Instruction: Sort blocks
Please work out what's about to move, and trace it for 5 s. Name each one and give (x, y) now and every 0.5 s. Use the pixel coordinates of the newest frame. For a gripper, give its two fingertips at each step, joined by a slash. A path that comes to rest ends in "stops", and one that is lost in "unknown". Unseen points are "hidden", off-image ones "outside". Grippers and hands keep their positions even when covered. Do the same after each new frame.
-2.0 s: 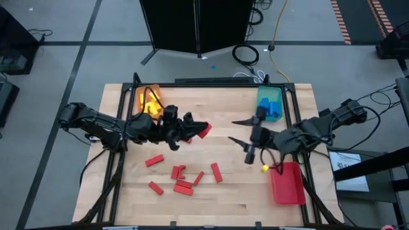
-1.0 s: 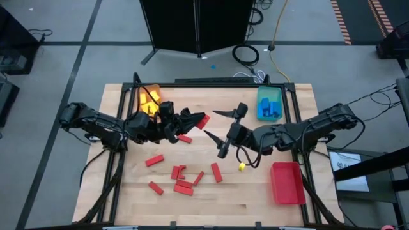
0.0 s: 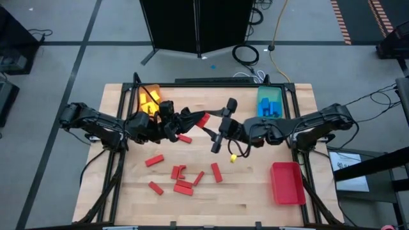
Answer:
short red block: (203, 120) (202, 120) (203, 121) (204, 120) (213, 121) (224, 122) (235, 124) (264, 150) (291, 174) hidden hidden
robot's left gripper: (204, 113)/(204, 114) (204, 114)/(203, 114) (204, 114)/(204, 115) (205, 113)/(205, 113) (206, 113)/(206, 113) (207, 110)/(206, 116) (196, 102)/(195, 109) (185, 122)/(186, 130) stops
robot's right gripper: (199, 124)/(203, 111) (199, 120)/(202, 113) (198, 124)/(205, 109) (200, 123)/(204, 112) (202, 120)/(205, 113) (205, 117)/(208, 112) (232, 127)/(235, 122) (269, 163)/(270, 159) (290, 178)/(293, 174) (291, 187)/(294, 184) (286, 187)/(291, 184)

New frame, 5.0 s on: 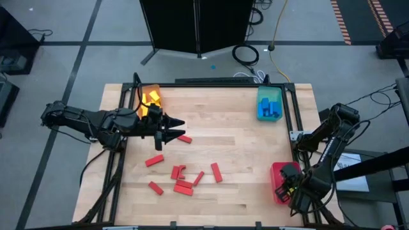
long red block: (217, 172) (217, 172) (217, 172) (217, 172) (217, 172) (217, 172) (217, 172) (217, 172) hidden (272, 174) hidden
robot's right gripper: (286, 187)/(291, 184) (286, 187)/(291, 183) (281, 188)/(288, 184) (256, 147)/(262, 143) (221, 155)/(227, 149) (214, 172)/(221, 164) (214, 177)/(222, 170) (219, 176)/(221, 174) (226, 174)/(229, 171) (268, 174)/(271, 171) (288, 184)/(292, 183)

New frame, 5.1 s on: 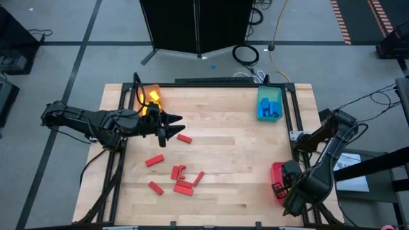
robot's right gripper: (291, 184)/(295, 183) (287, 189)/(290, 188) (285, 190)/(292, 187) (280, 195)/(288, 192) (238, 166)/(244, 160) (203, 166)/(204, 156) (197, 179)/(194, 170) (197, 180)/(193, 172) (200, 184)/(197, 177) (203, 176)/(202, 176) (225, 164)/(225, 163)

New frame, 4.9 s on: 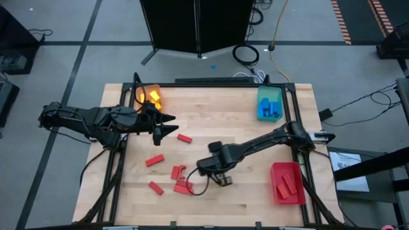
robot's left gripper: (176, 118)/(179, 126) (175, 118)/(179, 126) (175, 118)/(179, 126) (175, 116)/(179, 124) (175, 116)/(179, 124) (175, 116)/(179, 124) (174, 114)/(178, 122) (163, 116)/(168, 123) (146, 105)/(149, 109) (149, 109)/(152, 114) (152, 117)/(153, 124)
robot's right gripper: (217, 166)/(217, 165) (265, 169)/(265, 168) (290, 175)/(291, 175) (285, 181)/(286, 181) (282, 183)/(284, 182) (277, 187)/(283, 183) (247, 160)/(254, 156) (210, 141)/(215, 135) (188, 144)/(192, 138) (186, 140)/(188, 132) (183, 142)/(185, 132)

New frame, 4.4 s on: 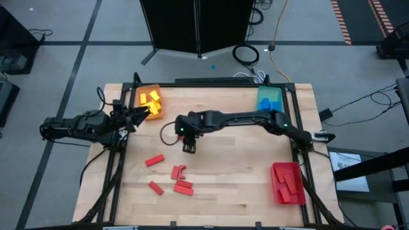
red rectangular block: (185, 139) hidden hidden hidden hidden hidden hidden hidden hidden hidden (286, 187)
robot's left gripper: (148, 108)/(151, 112) (152, 117)/(153, 124) (152, 117)/(153, 125) (152, 119)/(154, 126) (152, 119)/(154, 127) (152, 119)/(154, 126) (151, 116)/(153, 123) stops
robot's right gripper: (184, 139)/(186, 132) (182, 142)/(185, 131) (185, 145)/(189, 135) (188, 141)/(189, 139) (198, 143)/(199, 140) (233, 162)/(234, 159) (279, 184)/(281, 182) (291, 192)/(294, 191) (287, 189)/(293, 186) (277, 197)/(286, 192) (234, 158)/(243, 154)

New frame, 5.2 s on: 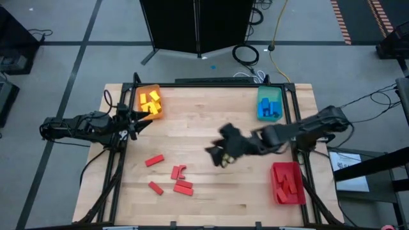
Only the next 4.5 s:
red arch block: (182, 172) hidden hidden hidden hidden (185, 171) (207, 168) (229, 165) (257, 175) (280, 185)
robot's right gripper: (206, 149)/(213, 144) (180, 159)/(184, 151) (180, 170)/(180, 156) (182, 171)/(182, 158) (182, 170)/(182, 161) (182, 163)/(183, 163) (189, 156)/(189, 156) (229, 150)/(229, 150) (263, 173)/(263, 173) (295, 185)/(295, 185)

